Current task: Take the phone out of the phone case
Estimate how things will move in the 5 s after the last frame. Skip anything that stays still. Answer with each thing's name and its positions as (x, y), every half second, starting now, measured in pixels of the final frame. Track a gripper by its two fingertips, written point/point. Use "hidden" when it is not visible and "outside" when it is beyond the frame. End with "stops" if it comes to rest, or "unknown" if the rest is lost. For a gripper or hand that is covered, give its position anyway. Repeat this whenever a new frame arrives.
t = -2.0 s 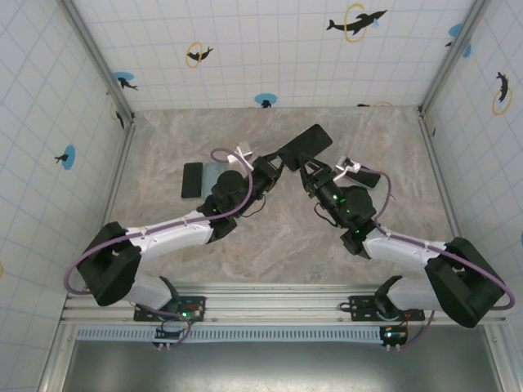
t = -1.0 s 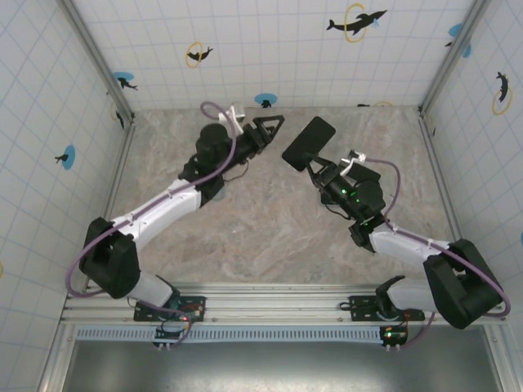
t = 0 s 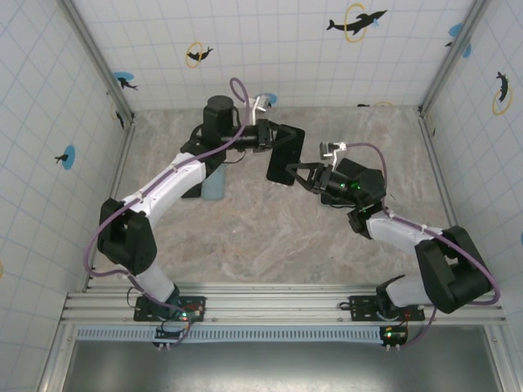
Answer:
black smartphone: (286, 154) (284, 149) (285, 134) (290, 134) (290, 132) (287, 132) (283, 132) (279, 137) (276, 148) stops
clear phone case with white ring: (286, 154) (284, 149) (285, 134) (290, 134) (290, 132) (287, 132) (283, 132) (279, 137) (276, 148) stops
robot's left gripper: (294, 136)/(296, 135) (286, 130)/(287, 128) (280, 115)/(281, 113) (284, 117)/(284, 115) (282, 114)/(282, 112) (280, 116)/(280, 113) (278, 116)/(279, 114) (277, 117)/(278, 117) (279, 126)/(279, 127) stops
robot's right gripper: (288, 166)/(287, 166) (294, 160)/(293, 163) (294, 164)/(293, 164) (291, 161)/(291, 161) (287, 161)/(288, 160) (286, 165)/(287, 164) (298, 170)/(301, 163) (298, 178)/(299, 168) (291, 181)/(290, 174) (287, 182)/(287, 178) (286, 182)/(286, 179)

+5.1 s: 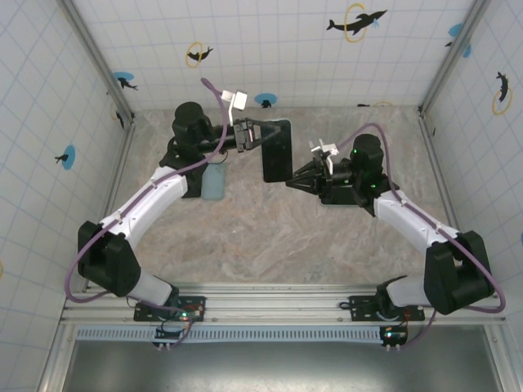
black smartphone: (277, 151) (276, 153) (276, 152) (278, 151) (287, 157) (283, 149) (283, 148) (282, 148) (282, 146) (281, 142) (279, 137)
clear phone case with white ring: (277, 151) (276, 153) (276, 152) (278, 151) (287, 157) (283, 149) (283, 148) (282, 148) (282, 146) (281, 142) (279, 137)
robot's left gripper: (280, 129)/(280, 130) (280, 132)/(281, 132) (282, 130)/(282, 130) (283, 126)/(283, 126) (294, 136)/(294, 136) (288, 126)/(289, 126) (288, 125)/(289, 126) (289, 127)/(289, 127) (289, 125)/(289, 126) (289, 122)/(290, 123) (289, 117)/(289, 117)
robot's right gripper: (286, 182)/(285, 180) (284, 186)/(283, 183) (283, 186)/(283, 183) (284, 181)/(284, 178) (288, 163)/(289, 160) (295, 184)/(297, 172) (292, 182)/(292, 176) (289, 182)/(289, 180) (288, 180)/(288, 177) (287, 176)/(288, 173) (285, 170)/(286, 167)

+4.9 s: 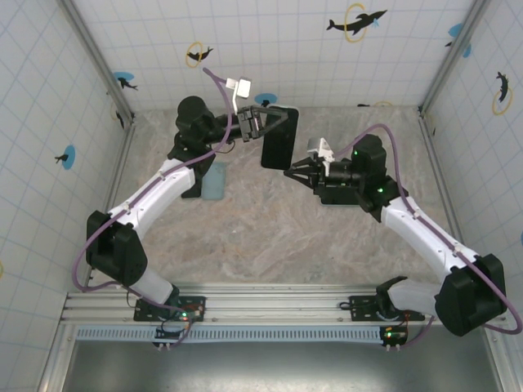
black smartphone: (279, 137) (279, 136) (283, 139) (284, 141) (283, 141) (280, 140) (276, 139) (273, 138) (283, 132) (298, 123) (294, 124)
clear phone case with white ring: (279, 137) (279, 136) (283, 139) (284, 141) (283, 141) (280, 140) (276, 139) (273, 138) (283, 132) (298, 124) (294, 125)
robot's left gripper: (289, 117)/(289, 118) (288, 116)/(289, 116) (291, 116)/(291, 117) (289, 113)/(289, 113) (284, 117)/(284, 116) (274, 120)/(275, 118) (266, 119)/(266, 117) (264, 120)/(265, 116) (263, 129)/(266, 115) (276, 151)/(278, 136) (294, 152)/(295, 140)
robot's right gripper: (285, 171)/(286, 168) (286, 167)/(287, 164) (288, 165)/(289, 161) (287, 165)/(290, 158) (292, 151)/(294, 147) (290, 154)/(290, 154) (287, 153)/(287, 154) (287, 151)/(287, 152) (293, 146)/(293, 148) (308, 137)/(308, 139) (304, 138)/(304, 139)

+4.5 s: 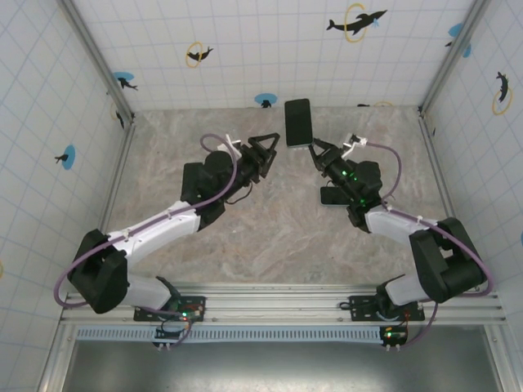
black smartphone: (298, 123) (294, 124) (290, 124) (288, 124) (287, 125) (288, 124) stops
clear phone case with white ring: (298, 124) (294, 125) stops
robot's left gripper: (275, 151)/(278, 136) (294, 153)/(295, 140) (296, 150)/(296, 137) (297, 153)/(297, 140) (294, 155)/(294, 143) (295, 154)/(295, 143) (297, 152)/(296, 141) (300, 153)/(299, 142) (299, 151)/(298, 140) stops
robot's right gripper: (308, 138)/(308, 139) (304, 138)/(305, 139) (300, 140)/(301, 141) stops

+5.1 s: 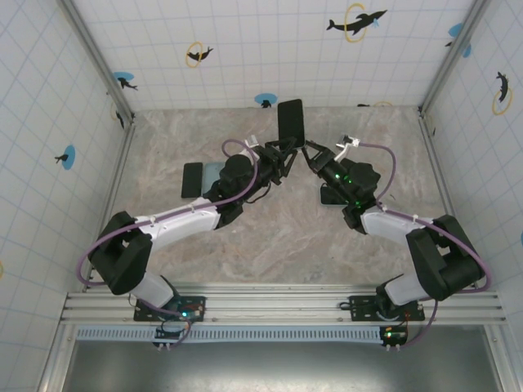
black smartphone: (291, 123) (290, 125) (289, 127) (270, 145) (245, 167) (244, 176) (242, 176) (243, 178) (243, 180) stops
clear phone case with white ring: (291, 125) (294, 129) (297, 132) (292, 144) (286, 157) (282, 165) (281, 167) (280, 170) (278, 175) (276, 180) (273, 182)
robot's left gripper: (295, 149)/(294, 139) (293, 134)/(292, 129) (293, 135)/(293, 133) (259, 156)/(259, 154) (242, 177)/(242, 175) (245, 183)/(245, 181) (243, 180)/(244, 178) (244, 186)/(245, 179) (240, 196)/(242, 183) (235, 201)/(239, 185) (232, 204)/(236, 187)
robot's right gripper: (301, 141)/(301, 141) (300, 141)/(300, 142) (304, 146)/(305, 147) (305, 151)/(306, 153) (294, 167)/(295, 168) (290, 174)/(291, 175) (289, 176)/(290, 177) (288, 177)/(289, 178) (287, 180)/(288, 181) (284, 188)/(285, 189) (279, 189)/(281, 190)

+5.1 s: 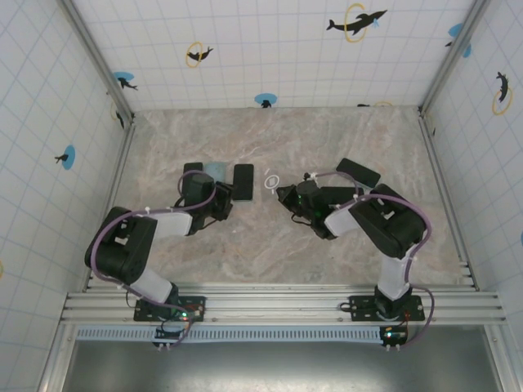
robot's left gripper: (231, 203)/(235, 187) (224, 194)/(230, 176) (223, 194)/(229, 176) (223, 193)/(232, 172) (239, 192)/(249, 172) (245, 190)/(256, 170) (246, 189)/(256, 170) (246, 190)/(257, 170) (247, 190)/(258, 171) (247, 192)/(258, 172) (251, 186)/(262, 168)
robot's right gripper: (278, 189)/(279, 190) (271, 188)/(274, 190) (270, 190)/(278, 195) (281, 180)/(295, 184) (319, 183)/(339, 177) (323, 197)/(337, 180) (330, 202)/(340, 183) (331, 206)/(340, 187) (335, 215)/(345, 196) (338, 213)/(347, 197) (336, 210)/(347, 196)

